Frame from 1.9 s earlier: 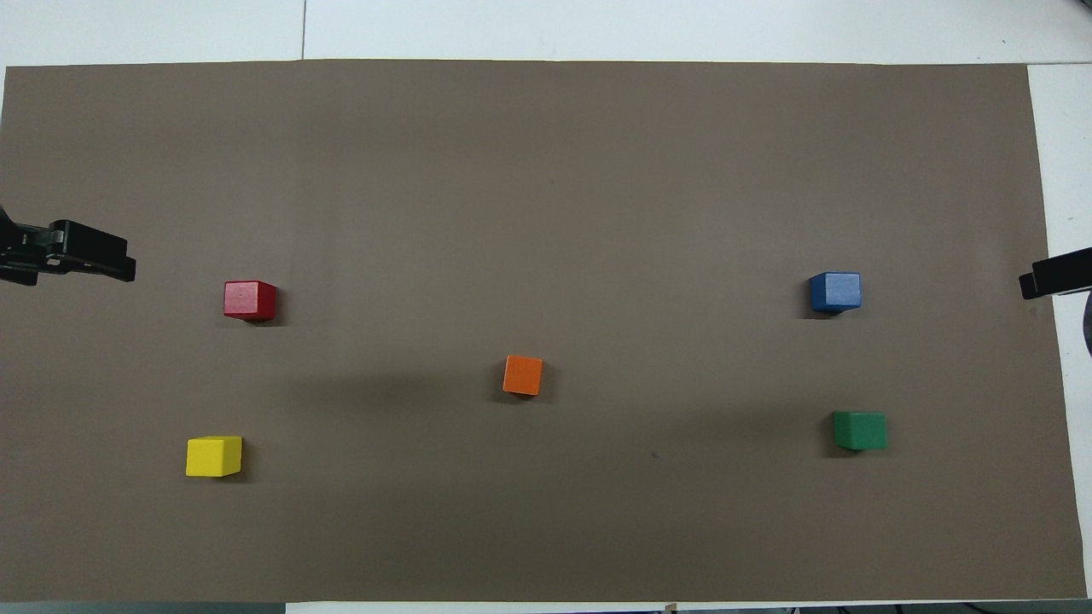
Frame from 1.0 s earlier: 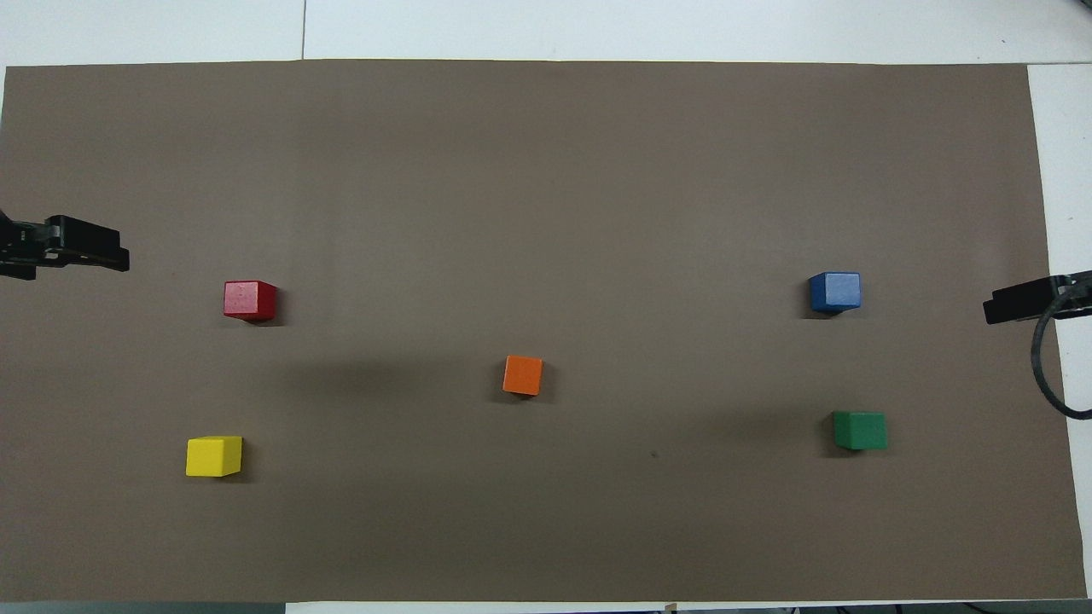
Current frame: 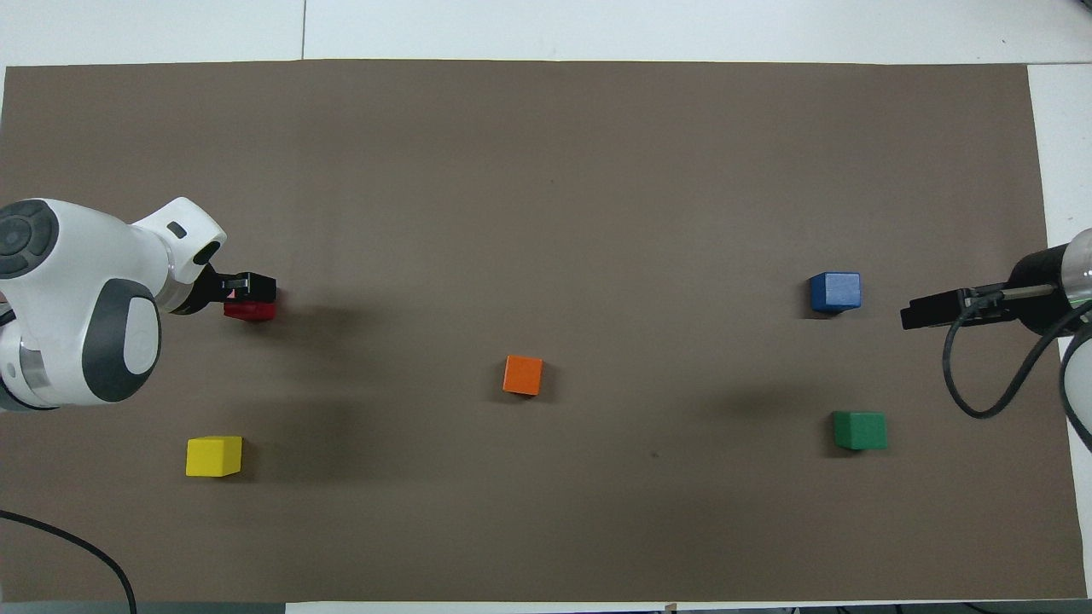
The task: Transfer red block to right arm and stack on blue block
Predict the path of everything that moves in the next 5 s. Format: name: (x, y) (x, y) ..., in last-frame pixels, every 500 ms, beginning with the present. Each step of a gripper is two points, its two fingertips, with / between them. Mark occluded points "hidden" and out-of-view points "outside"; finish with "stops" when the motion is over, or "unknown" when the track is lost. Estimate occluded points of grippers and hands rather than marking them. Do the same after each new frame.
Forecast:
red block: (249, 300) (249, 300) (255, 300) (280, 306) (385, 350) (473, 381) (535, 386) (552, 380) (542, 378) (532, 373) (528, 361)
robot's left gripper: (264, 290)/(202, 293) (271, 293)/(210, 293) (264, 284)/(230, 293) (289, 281)/(255, 307) (390, 311)/(369, 360) (471, 353)/(468, 410) (535, 357)/(543, 414) (543, 348)/(552, 403) (533, 348)/(543, 402) (524, 339)/(536, 409) (403, 286)/(417, 381)
robot's right gripper: (947, 312)/(879, 315) (819, 299)/(789, 296) (734, 318)/(739, 315) (676, 348)/(720, 337) (612, 339)/(685, 323) (575, 351)/(655, 335) (538, 356)/(615, 343) (504, 370)/(580, 358) (509, 362)/(554, 354) (499, 356)/(541, 350) (495, 354)/(537, 347)

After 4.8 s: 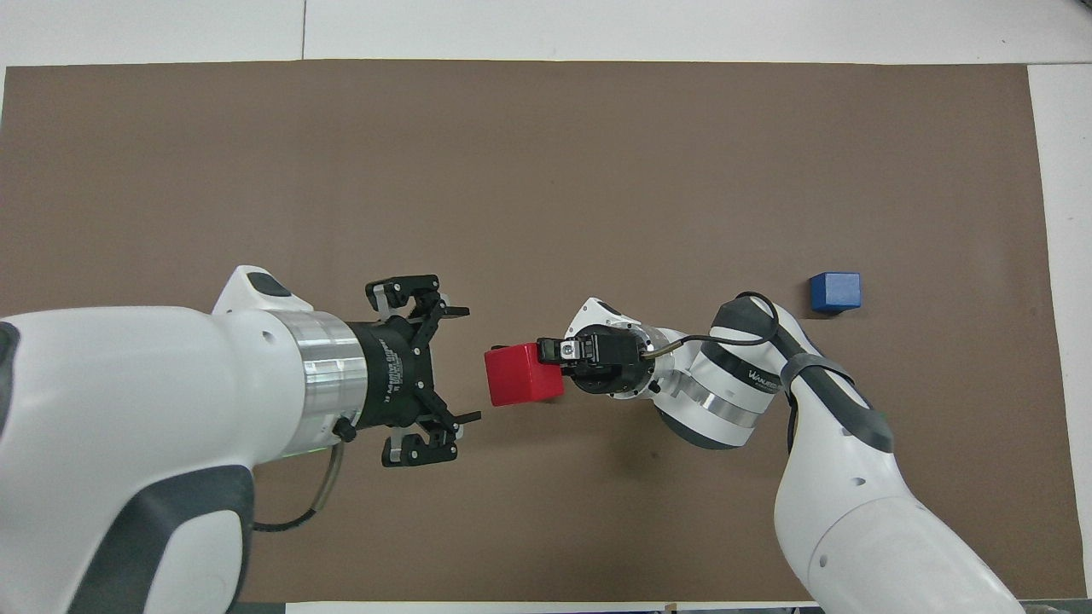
red block: (524, 373) (534, 340) (545, 307) (588, 297) (647, 297) (744, 300) (819, 301) (860, 288) (854, 276) (849, 269) (845, 274)
robot's left gripper: (460, 313)/(472, 408) (295, 242)/(300, 336) (237, 263)/(198, 335) (200, 290)/(120, 322) (179, 273)/(92, 286) (184, 284)/(97, 296) (182, 265)/(95, 276) (183, 261)/(94, 270) (179, 262)/(89, 269) (182, 264)/(93, 270) (186, 264)/(99, 271)
robot's right gripper: (496, 355)/(538, 348) (494, 333)/(537, 323) (518, 295)/(550, 277) (570, 289)/(579, 267) (652, 287)/(639, 274) (750, 285)/(717, 280) (841, 291)/(798, 290) (880, 275)/(838, 274) (876, 261)/(836, 257) stops

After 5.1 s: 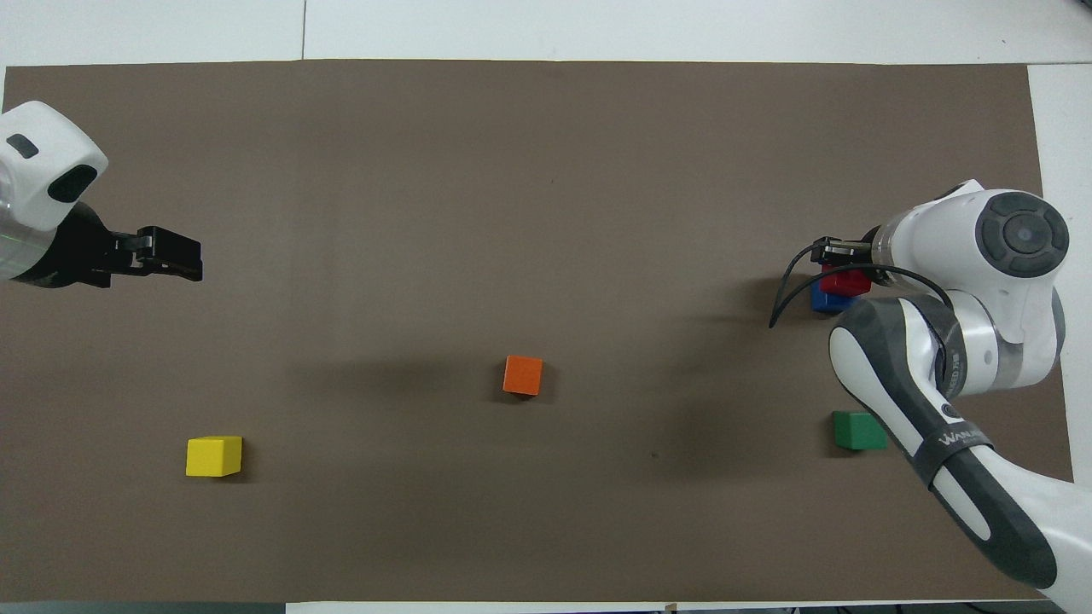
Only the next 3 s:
robot's right gripper: (874, 262)/(827, 255) (902, 253)/(833, 247) (982, 234)/(900, 237) (1076, 288)/(977, 297) outside/(1016, 293) outside/(1015, 268) outside/(1011, 292)

